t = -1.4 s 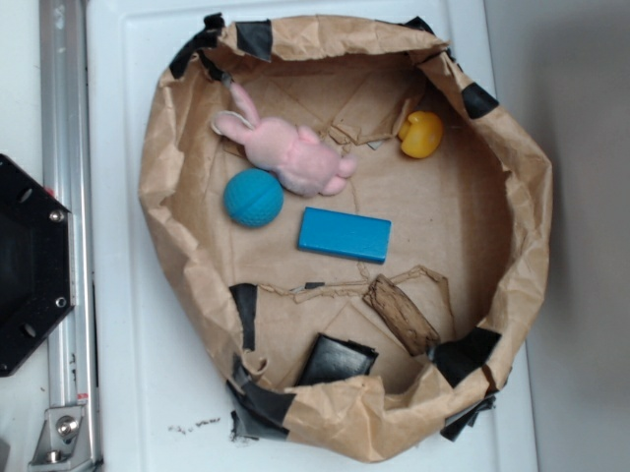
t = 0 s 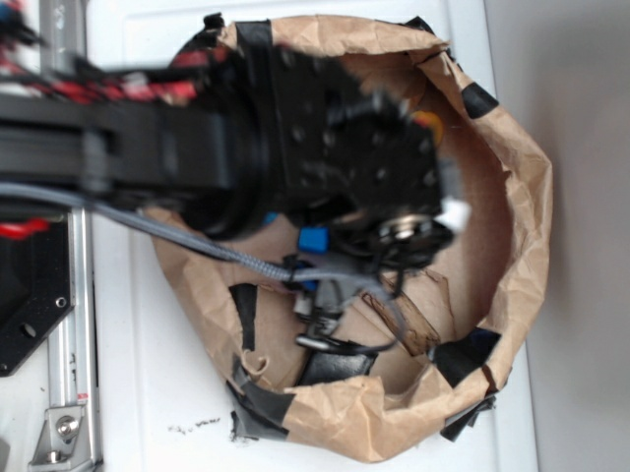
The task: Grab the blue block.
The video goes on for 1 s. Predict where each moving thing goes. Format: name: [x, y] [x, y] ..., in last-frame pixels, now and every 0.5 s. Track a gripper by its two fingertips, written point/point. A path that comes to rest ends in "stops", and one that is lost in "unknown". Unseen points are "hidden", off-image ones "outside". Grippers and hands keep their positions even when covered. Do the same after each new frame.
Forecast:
black robot gripper: [359, 169]/[340, 271] [352, 200]/[341, 266] [346, 215]/[341, 260]

